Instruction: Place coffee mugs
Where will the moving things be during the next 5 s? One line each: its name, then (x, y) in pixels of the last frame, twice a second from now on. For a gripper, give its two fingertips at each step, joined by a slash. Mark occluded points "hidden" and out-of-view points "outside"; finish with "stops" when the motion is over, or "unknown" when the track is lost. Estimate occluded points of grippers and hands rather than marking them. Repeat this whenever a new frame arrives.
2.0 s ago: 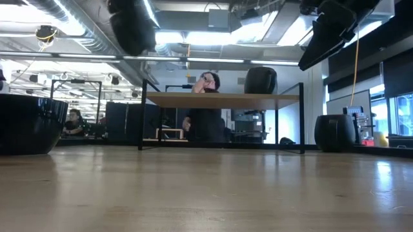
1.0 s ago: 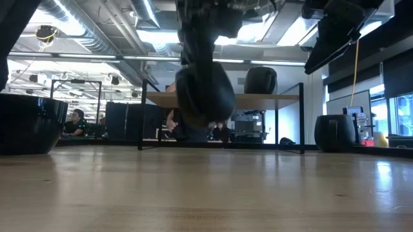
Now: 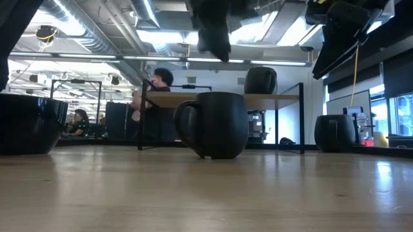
black coffee mug: (214, 125) (214, 125) (220, 95) (225, 65) (229, 45) (225, 61) (222, 75) (222, 78) (224, 78) stops
robot's left gripper: (226, 61)/(227, 53) (232, 86)/(230, 82) (233, 116)/(230, 114) (228, 101)/(228, 100) (221, 54)/(221, 54) (212, 66)/(213, 66) (215, 74)/(215, 74) (216, 77)/(217, 77) (218, 76)/(220, 76) (219, 75)/(222, 74) (219, 68)/(223, 67)

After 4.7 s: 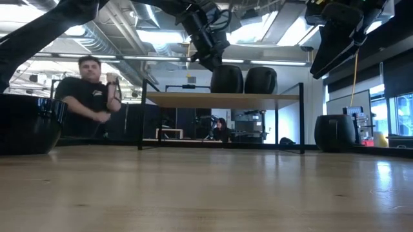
black coffee mug: (335, 133) (335, 133) (335, 133) (335, 133) (335, 133) (335, 133) (335, 133) (335, 133) (338, 131) (337, 117) (313, 98)
robot's left gripper: (219, 74)/(223, 74) (220, 41)/(223, 38) (198, 15)/(198, 8) (150, 20)/(149, 11) (140, 20)/(138, 12) (140, 22)/(139, 15) stops
robot's right gripper: (311, 73)/(315, 77) (312, 73)/(315, 77) (299, 64)/(302, 70) (296, 45)/(300, 53) (320, 50)/(334, 51) (323, 88)/(335, 88) (320, 107)/(332, 107) (320, 120)/(331, 119) (326, 124)/(327, 124) (329, 104)/(329, 104) (331, 64)/(331, 64)

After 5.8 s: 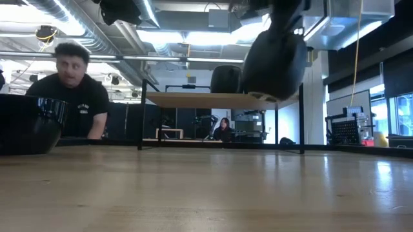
black coffee mug: (274, 66) (255, 92) (250, 118) (240, 125) (235, 126) (235, 126) (235, 126) (235, 126) (233, 126) (231, 126) (229, 127)
robot's left gripper: (140, 23)/(139, 16) (140, 23)/(139, 16) (140, 23)/(139, 16) (140, 23)/(139, 16) (144, 27)/(144, 18) (162, 18)/(164, 2) (182, 55)/(196, 36) (232, 92)/(257, 78) (249, 116)/(275, 105) (219, 120)/(245, 113) (246, 102)/(273, 90)
robot's right gripper: (272, 43)/(272, 43) (247, 64)/(247, 64) (243, 100)/(243, 101) (230, 105)/(231, 108) (222, 68)/(229, 81) outside/(274, 11) (337, 7)/(326, 22) (346, 8)/(332, 22) (348, 9)/(333, 23) (351, 8)/(335, 22) (350, 6)/(333, 21)

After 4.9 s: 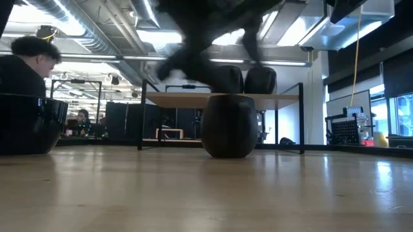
black coffee mug: (229, 126) (227, 127) (225, 127) (225, 127) (224, 127) (224, 128) (223, 128) (219, 68) (191, 29) (183, 49) (187, 68)
robot's left gripper: (239, 97)/(267, 84) (225, 121)/(251, 113) (213, 110)/(238, 101) (224, 110)/(248, 103) (203, 116)/(226, 113) (212, 125)/(231, 123) (219, 125)/(226, 124) (223, 43)/(228, 41) (194, 1)/outside (192, 36)/(195, 35) (199, 55)/(203, 54)
robot's right gripper: (350, 6)/(334, 21) (351, 7)/(334, 21) (350, 6)/(334, 21) (350, 5)/(333, 21) (349, 5)/(333, 21) (344, 4)/(329, 19) (344, 4)/(329, 19) (344, 5)/(329, 19) (337, 8)/(325, 21) (325, 6)/(317, 19) (325, 6)/(317, 19)

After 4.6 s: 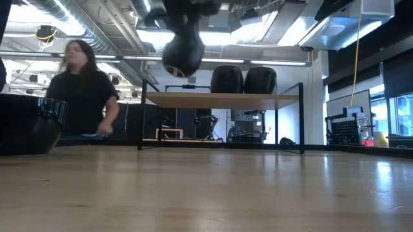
black coffee mug: (183, 56) (188, 72) (188, 72) (187, 70) (191, 32) (189, 21) (187, 46) (188, 69) (189, 78) stops
robot's left gripper: (195, 43)/(198, 42) (200, 60)/(203, 59) (203, 64)/(206, 63) (207, 63)/(209, 62) (215, 31)/(216, 30) outside (198, 33)/(199, 31) (200, 54)/(200, 53) (199, 67)/(199, 66) (199, 71)/(200, 67) (198, 77)/(199, 73)
robot's right gripper: (325, 6)/(317, 19) (325, 6)/(317, 19) (324, 6)/(317, 19) (324, 6)/(317, 19) (324, 6)/(317, 19) outside/(311, 13) (309, 2)/(305, 13) outside/(292, 10) (285, 1)/(286, 12) outside/(284, 10) outside/(285, 9)

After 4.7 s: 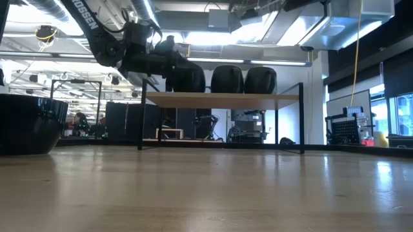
robot's left gripper: (199, 72)/(200, 68) (197, 75)/(197, 71) (188, 72)/(189, 68) outside outside outside outside outside outside outside outside
robot's right gripper: outside/(285, 10) outside/(285, 9) outside/(286, 9) outside/(283, 6) outside outside outside outside outside outside (333, 73)/(333, 73)

